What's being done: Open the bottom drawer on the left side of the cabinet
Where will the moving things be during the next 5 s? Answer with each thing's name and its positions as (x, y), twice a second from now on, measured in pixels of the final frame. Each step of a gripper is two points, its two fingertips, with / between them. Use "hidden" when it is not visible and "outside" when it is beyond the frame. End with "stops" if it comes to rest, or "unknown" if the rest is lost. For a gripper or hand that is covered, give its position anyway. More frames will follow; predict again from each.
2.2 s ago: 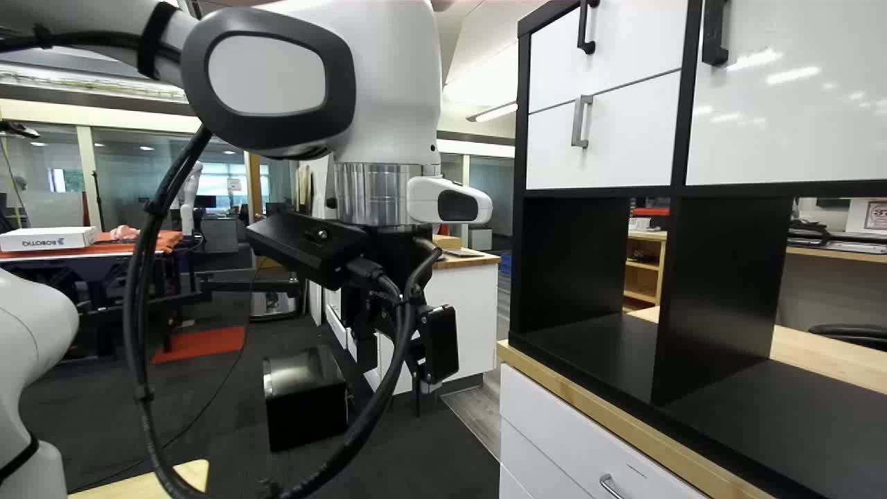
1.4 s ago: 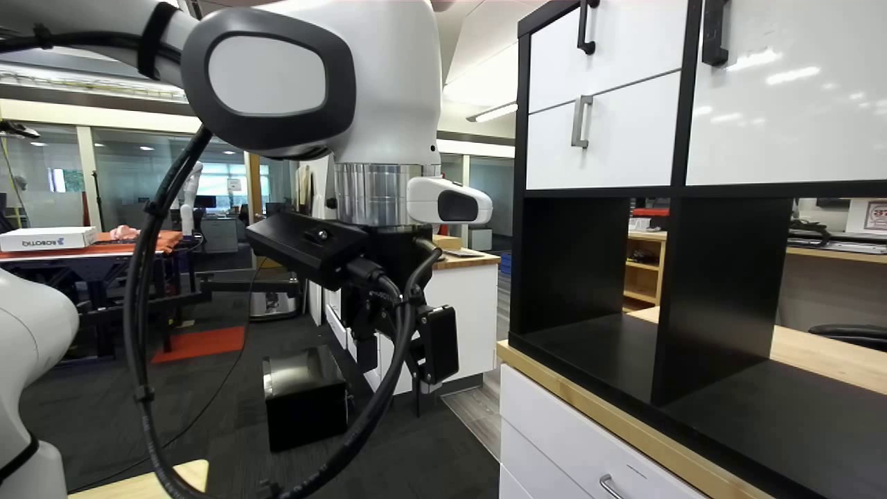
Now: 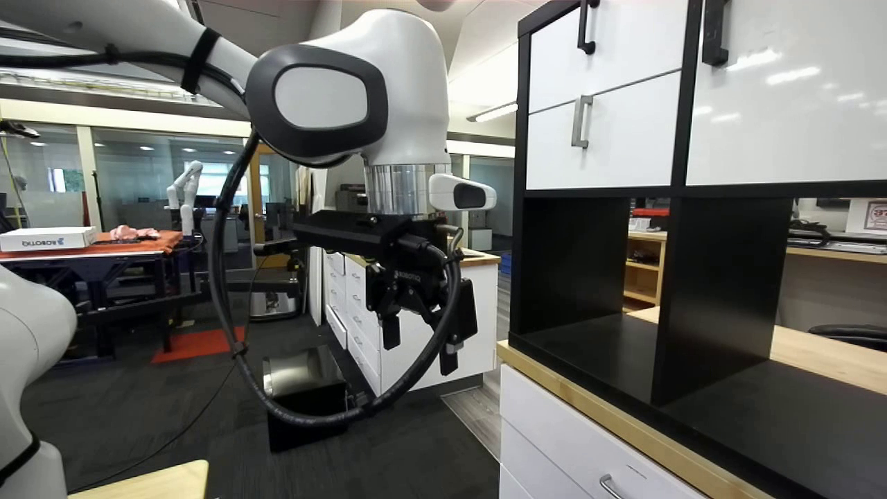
gripper: (445, 372)/(393, 349) (478, 335)/(430, 323) (502, 300)/(464, 292) (519, 265)/(485, 259) (529, 225)/(495, 225) (533, 199)/(499, 203) (533, 200)/(499, 204) (527, 187)/(495, 193) (535, 142)/(504, 157) (554, 107)/(523, 126) (572, 98)/(539, 117)

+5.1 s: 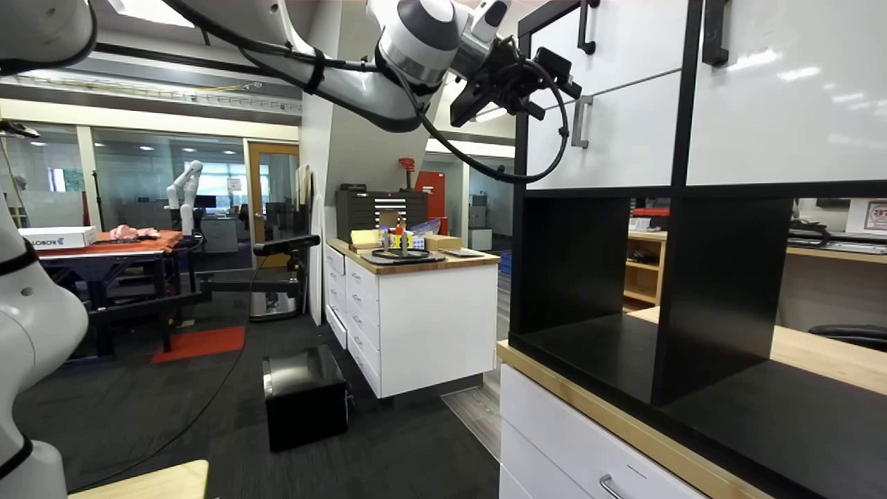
white drawer with silver handle: (603, 137) (603, 137) (603, 137) (603, 137) (603, 137) (599, 137) (593, 135) (583, 133) (570, 131) (558, 129) (549, 128)
gripper: (576, 95)/(543, 115) (589, 102)/(555, 120) (589, 112)/(568, 123) (585, 112)/(578, 115) (582, 113)/(576, 116) (578, 112)/(572, 115) (565, 110)/(559, 113) (545, 106)/(539, 109) (518, 107)/(513, 111) (496, 106)/(492, 109) (476, 103)/(473, 107)

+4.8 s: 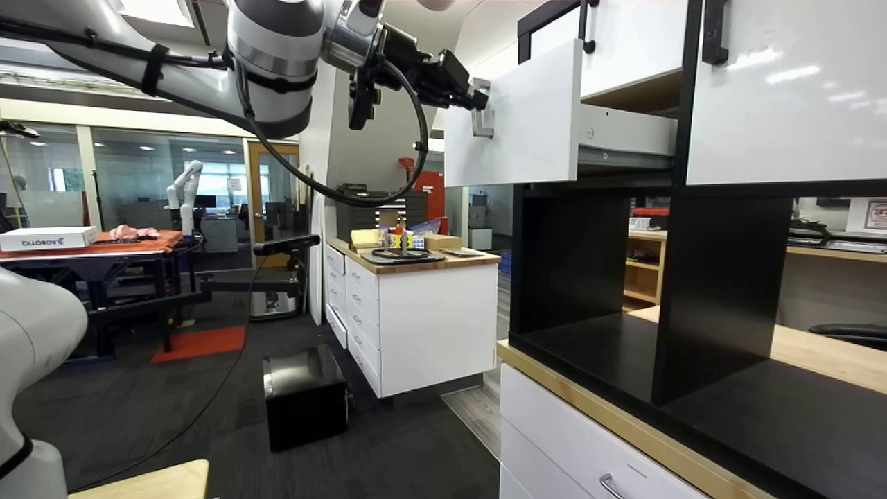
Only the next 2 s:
gripper: (484, 104)/(480, 108) (476, 104)/(472, 107) (465, 103)/(455, 111) (459, 88)/(444, 105) (456, 90)/(442, 104)

